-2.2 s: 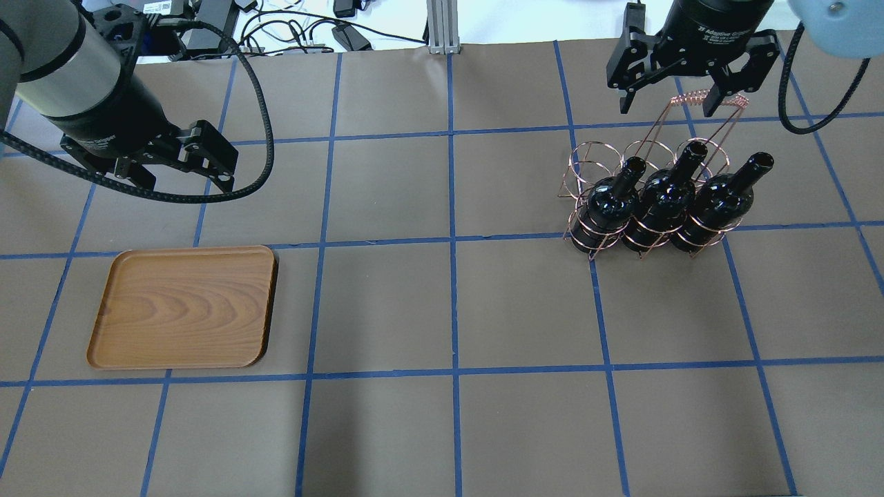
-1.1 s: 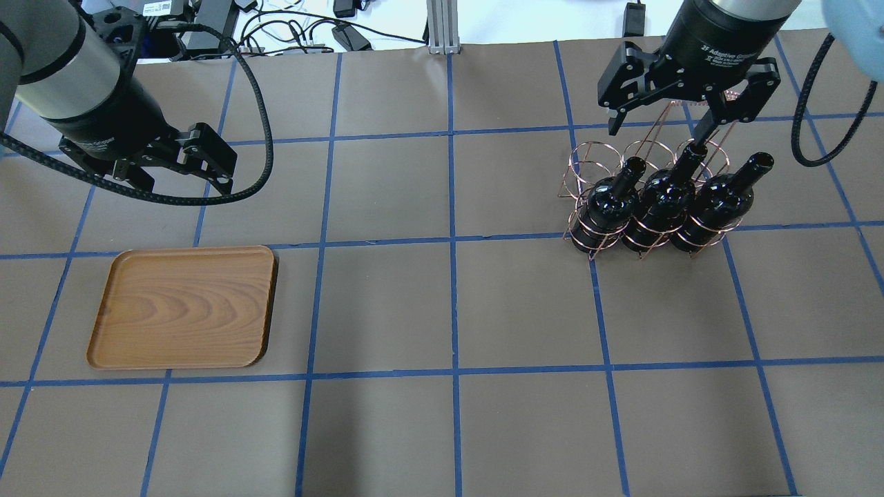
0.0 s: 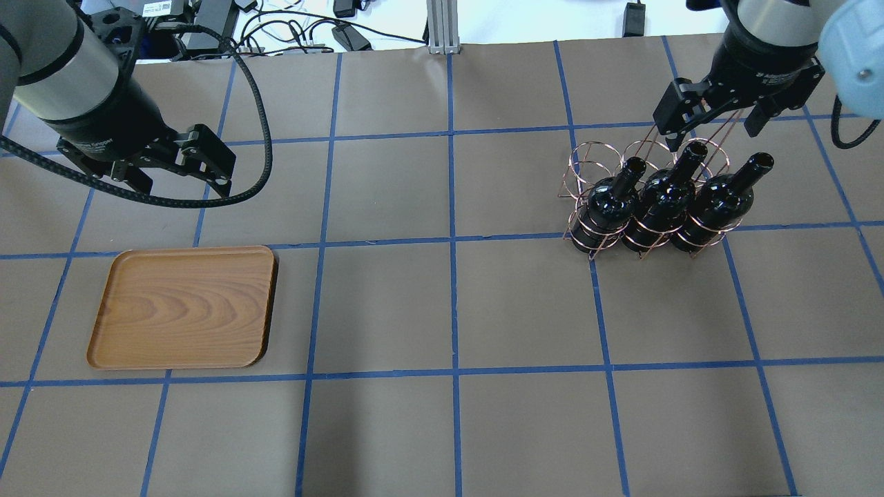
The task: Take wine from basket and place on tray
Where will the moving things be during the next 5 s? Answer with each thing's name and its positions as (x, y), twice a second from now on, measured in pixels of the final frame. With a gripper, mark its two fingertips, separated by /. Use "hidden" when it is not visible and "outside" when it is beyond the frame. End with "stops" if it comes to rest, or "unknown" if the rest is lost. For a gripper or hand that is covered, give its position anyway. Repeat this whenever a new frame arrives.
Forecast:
robot's right gripper: (673, 145)/(744, 131) (660, 149)/(724, 134) (663, 149)/(726, 135) (664, 153)/(728, 143) (663, 155)/(725, 148) (664, 156)/(720, 150) (667, 165)/(710, 160) (671, 166)/(702, 162) stops

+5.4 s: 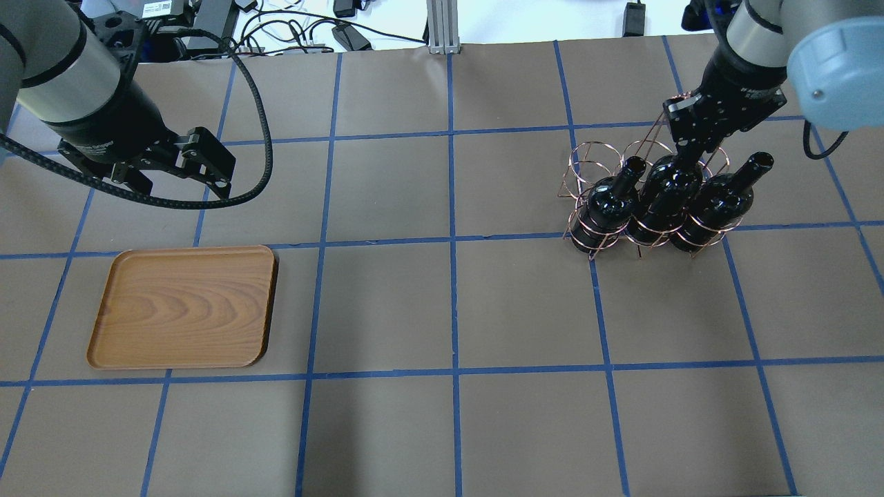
dark wine bottle: (670, 189) (698, 166) (721, 181) (522, 228) (429, 246) (395, 258) stops
robot's left gripper: (150, 190)/(223, 192) (148, 184)/(222, 186) (146, 174)/(219, 174) (118, 173)/(191, 168) (93, 187)/(165, 178) (93, 192)/(165, 183) (96, 194)/(167, 185) (100, 187)/(172, 179) (172, 185)/(244, 181) (276, 194)/(347, 197) (329, 205)/(394, 209)
robot's right gripper: (690, 139)/(713, 135) (750, 100)/(780, 95) (706, 138)/(740, 137) (509, 186)/(538, 190) (394, 205)/(417, 210) (382, 227)/(404, 232) (381, 231)/(405, 236) (379, 194)/(448, 203) (546, 152)/(631, 145) (644, 121)/(733, 111) (656, 121)/(743, 114)

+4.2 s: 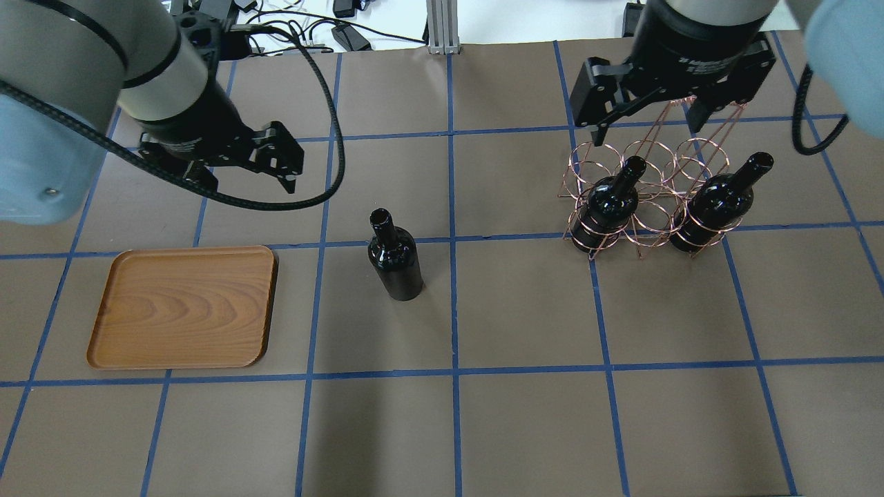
dark wine bottle: (395, 258) (395, 258) (395, 258) (395, 258) (395, 258) (397, 260) (373, 248) (320, 224) (244, 243) (160, 266) (148, 283)
robot's left gripper: (208, 187)/(280, 185) (298, 198)/(367, 202) (341, 210)/(402, 214) (358, 222)/(412, 227) (363, 226)/(408, 230) (376, 233)/(398, 235) (366, 227)/(388, 229) (277, 188)/(300, 191) (164, 195)/(187, 199) (106, 233)/(127, 235) (92, 249)/(112, 251)
robot's right gripper: (593, 138)/(681, 127) (652, 118)/(740, 110) (654, 123)/(741, 115) (643, 122)/(729, 115) (641, 123)/(726, 117) (640, 126)/(725, 120) stops

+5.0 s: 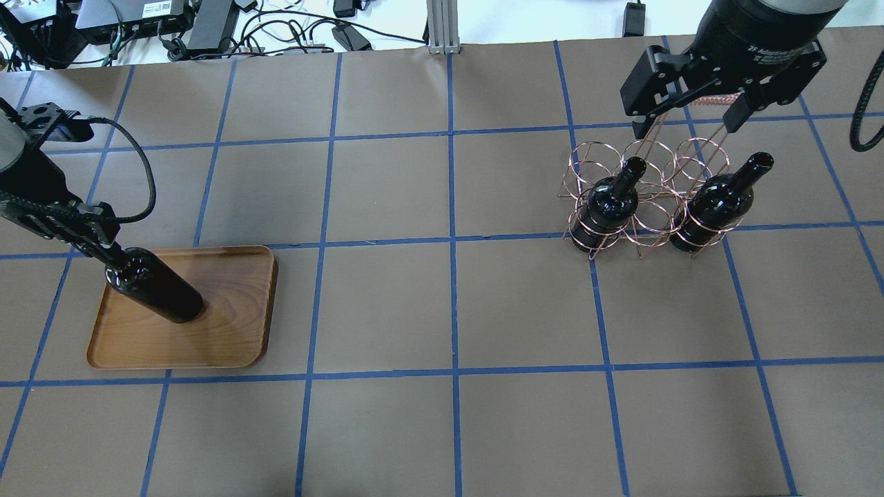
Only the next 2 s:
robot's left gripper: (92, 249)/(112, 251) (74, 247)/(111, 250) (51, 215)/(116, 215) (120, 176)/(191, 174) (202, 173)/(274, 176)

